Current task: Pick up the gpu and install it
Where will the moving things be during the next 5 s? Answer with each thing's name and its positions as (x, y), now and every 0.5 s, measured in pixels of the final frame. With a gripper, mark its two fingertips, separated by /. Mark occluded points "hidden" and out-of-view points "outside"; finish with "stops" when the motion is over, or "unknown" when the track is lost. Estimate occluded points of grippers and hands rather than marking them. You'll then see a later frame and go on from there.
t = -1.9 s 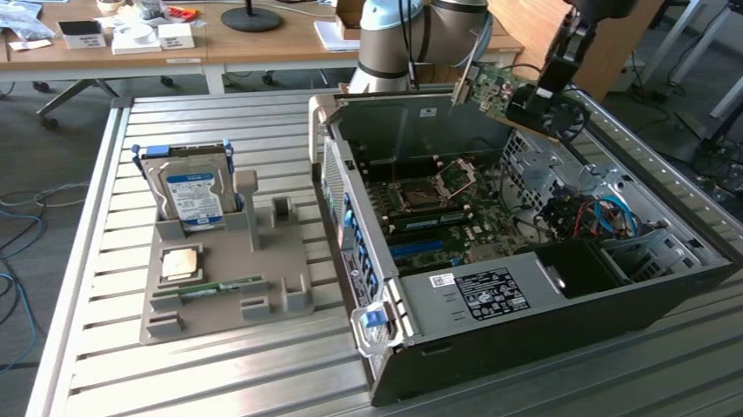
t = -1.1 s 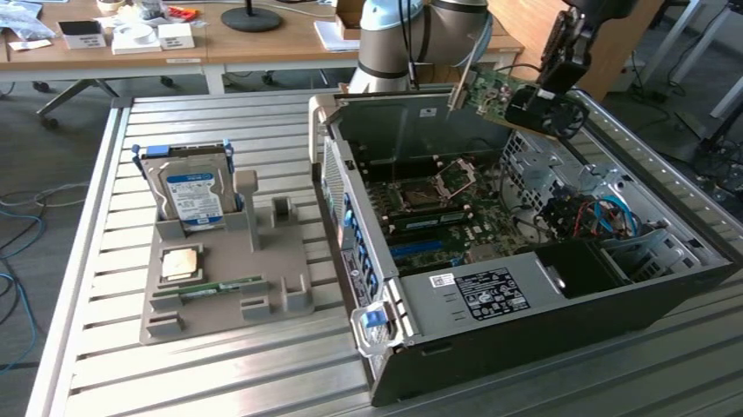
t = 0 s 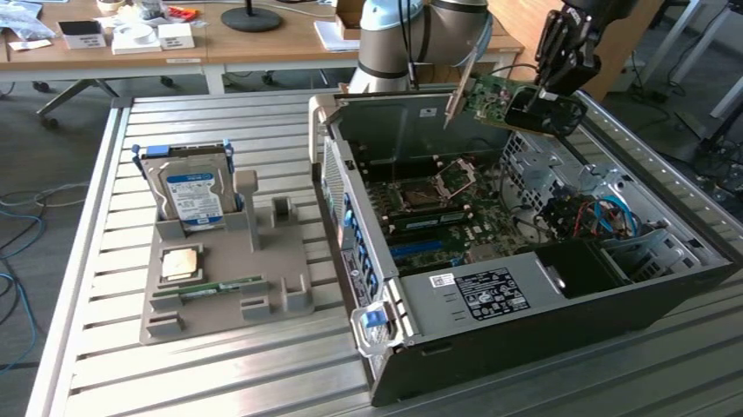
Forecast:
green graphics card: (518, 103) (517, 103) (516, 104) (515, 106) (514, 108) (513, 110) (512, 112) (511, 114) (511, 116) stops
gripper: (534, 100)/(536, 108) (534, 100)/(536, 108) (533, 100)/(536, 108) (532, 102)/(536, 110) (530, 103)/(535, 112) (529, 105)/(535, 114) (527, 108)/(534, 116) (527, 109)/(534, 117) (527, 110)/(534, 119) stops

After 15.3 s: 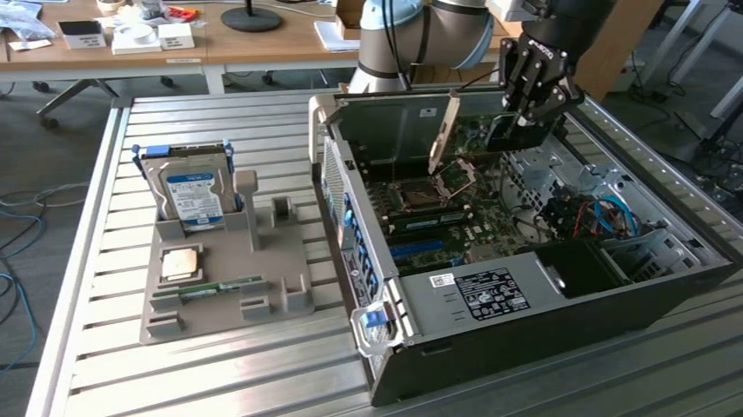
green graphics card: (490, 129) (487, 132) (485, 136) (485, 136) (485, 136) (483, 139) stops
gripper: (506, 124)/(513, 133) (503, 128)/(509, 136) (502, 131)/(508, 139) (502, 131)/(508, 140) (501, 133)/(507, 142) (500, 135)/(506, 144) stops

